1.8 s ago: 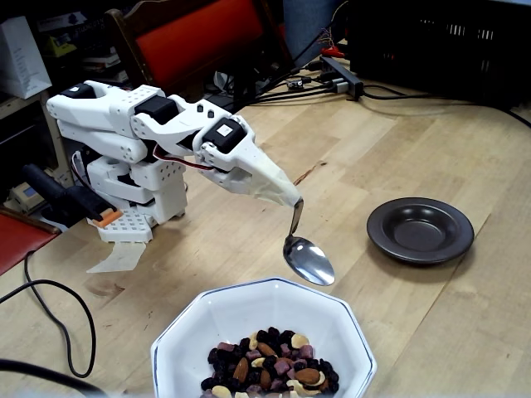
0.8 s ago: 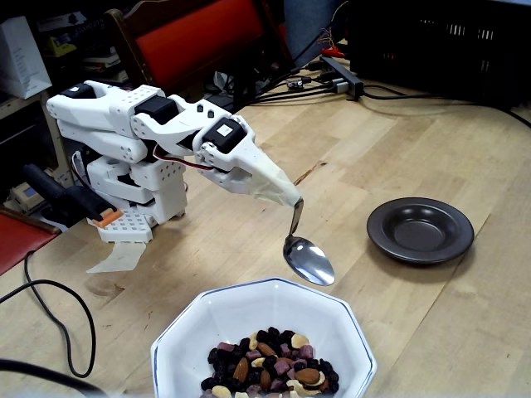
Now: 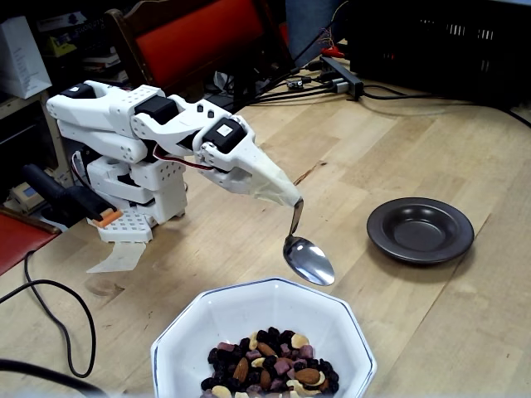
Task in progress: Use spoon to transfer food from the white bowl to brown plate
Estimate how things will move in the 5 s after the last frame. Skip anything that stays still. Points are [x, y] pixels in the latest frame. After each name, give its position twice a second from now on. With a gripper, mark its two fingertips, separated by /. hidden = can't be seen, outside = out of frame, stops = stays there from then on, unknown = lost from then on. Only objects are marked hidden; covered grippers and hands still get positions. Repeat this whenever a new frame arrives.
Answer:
bent metal spoon: [305, 251] [305, 251] [305, 251] [305, 251] [307, 241] [310, 228] [312, 216] [325, 202] [325, 204] [314, 211] [287, 224]
white robot gripper: [300, 197]/[294, 206] [300, 197]/[294, 206] [300, 197]/[294, 206] [300, 197]/[294, 206] [300, 185]/[294, 194] [300, 171]/[294, 180] [300, 156]/[294, 165] [316, 138]/[309, 148] [324, 135]/[315, 145] [322, 139]/[313, 147] [303, 150]/[294, 158]

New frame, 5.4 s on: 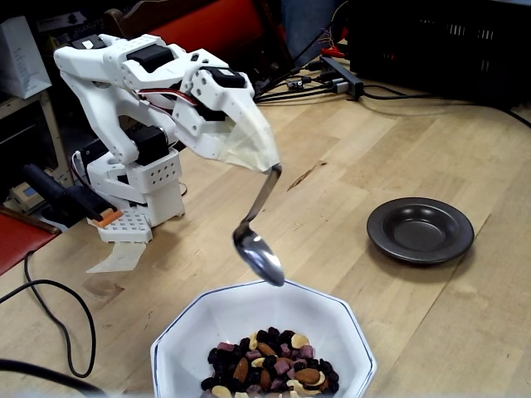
bent metal spoon: [256, 240] [221, 285] [221, 297] [222, 306] [224, 313] [218, 312] [214, 315] [213, 321] [213, 327] [215, 324] [215, 320]
white robot gripper: [280, 164]/[270, 172] [249, 210]/[238, 216] [246, 221]/[236, 228] [247, 233]/[235, 240] [246, 239]/[235, 245] [244, 238]/[233, 244] [243, 242]/[232, 248] [243, 250]/[232, 256] [245, 259]/[234, 264] [248, 254]/[237, 259] [252, 249]/[241, 255]

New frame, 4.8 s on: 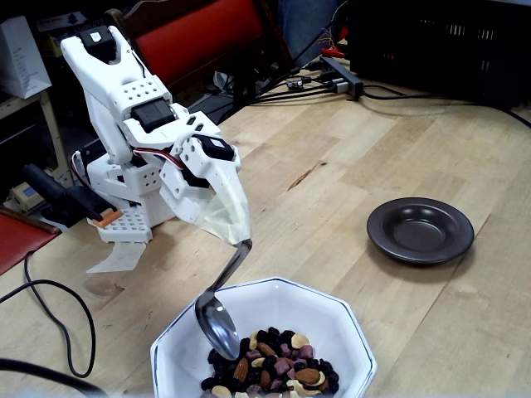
bent metal spoon: [217, 313] [211, 332] [222, 350] [226, 353] [246, 348] [267, 342] [282, 338] [293, 333] [303, 325] [311, 316] [308, 316]
portion of trail mix: [258, 364] [258, 364] [258, 363] [259, 363] [275, 355] [289, 351] [299, 349] [307, 346] [315, 338] [322, 329] [319, 328]
portion of trail mix: [297, 362] [297, 362] [297, 362] [297, 362] [310, 355] [321, 353] [327, 351] [331, 350] [356, 355] [396, 363] [420, 368]
white robot gripper: [251, 239]/[240, 245] [253, 265]/[242, 269] [269, 295]/[258, 298] [275, 304]/[264, 308] [290, 291]/[279, 295] [300, 283]/[290, 287] [307, 278]/[297, 284] [314, 275]/[304, 282] [317, 262]/[308, 270] [318, 244]/[308, 253] [311, 238]/[301, 247]

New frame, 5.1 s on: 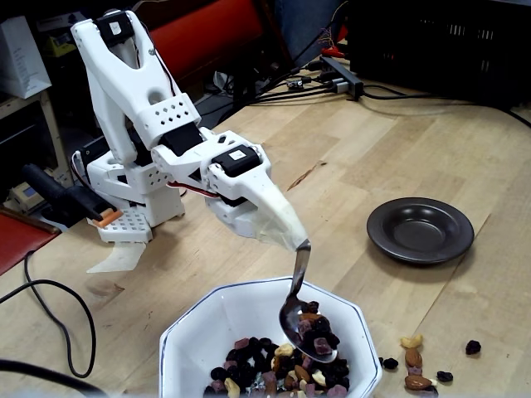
bent metal spoon: [304, 318] [336, 292] [383, 250] [407, 213] [406, 196] [405, 178] [404, 166] [397, 169] [386, 183] [384, 187] [386, 188]
portion of trail mix: [316, 330] [347, 304] [390, 261] [415, 219] [413, 202] [411, 185] [410, 173] [403, 176] [393, 191] [391, 194] [394, 199]
white robot gripper: [308, 240]/[298, 250] [336, 219]/[327, 229] [377, 186]/[370, 195] [394, 146]/[389, 156] [395, 132]/[390, 142] [396, 119]/[391, 128] [395, 109]/[391, 118] [389, 113]/[385, 123] [382, 129]/[377, 137] stops

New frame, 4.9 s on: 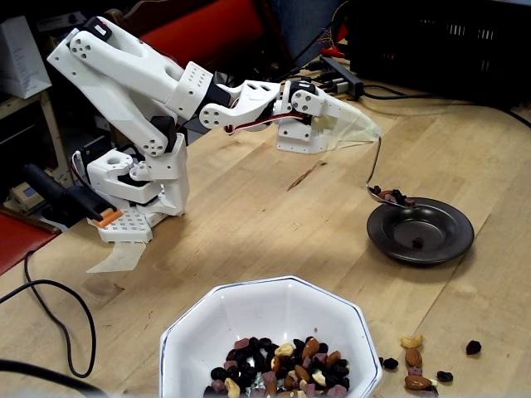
bent metal spoon: [385, 187] [389, 188] [394, 187] [398, 180] [408, 157] [399, 139] [352, 158] [309, 216] [316, 219] [324, 204] [344, 189]
portion of trail mix: [392, 197] [401, 210] [412, 230] [420, 233] stops
white robot gripper: [381, 133]/[377, 140] [381, 131]/[378, 139] [381, 130]/[378, 138] [383, 125]/[380, 133] [394, 99]/[390, 107] [386, 79]/[382, 88] [345, 95]/[339, 104] [305, 149]/[297, 158] [301, 148]/[294, 159] [304, 134]/[297, 146] [323, 124]/[317, 136]

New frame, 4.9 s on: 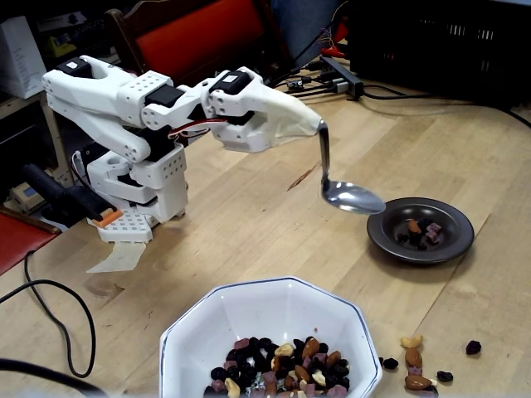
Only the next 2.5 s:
bent metal spoon: [344, 186] [345, 202] [343, 186] [340, 162] [338, 181] [320, 226]
white robot gripper: [322, 120]/[316, 133] [326, 138]/[320, 149] [319, 123]/[313, 135] [309, 100]/[305, 113] [314, 118]/[308, 130] [312, 168]/[306, 178]

